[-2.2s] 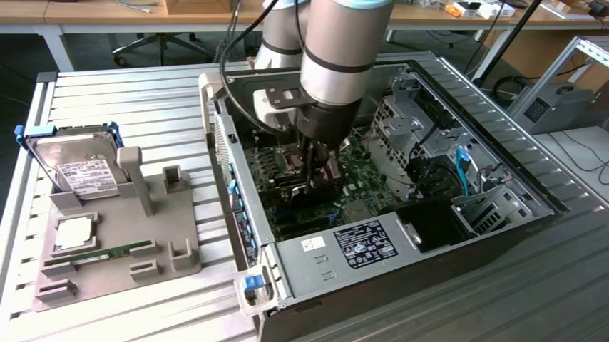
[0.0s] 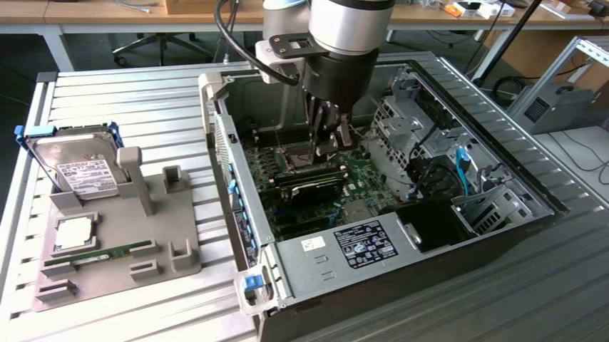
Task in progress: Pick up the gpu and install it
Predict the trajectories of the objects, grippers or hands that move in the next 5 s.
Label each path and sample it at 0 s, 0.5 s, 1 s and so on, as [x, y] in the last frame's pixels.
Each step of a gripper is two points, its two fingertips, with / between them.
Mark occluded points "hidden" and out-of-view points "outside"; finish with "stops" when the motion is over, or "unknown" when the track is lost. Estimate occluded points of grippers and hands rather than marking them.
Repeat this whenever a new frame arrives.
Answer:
gripper: [316, 157]/[317, 158] [316, 157]/[316, 158] [314, 156]/[314, 157] [308, 161]/[308, 161] [306, 165]/[306, 165] [305, 168]/[305, 169] [304, 172]/[304, 172] [303, 173]/[303, 173] [300, 175]/[301, 175] [300, 178]/[300, 179] [299, 180]/[299, 180]

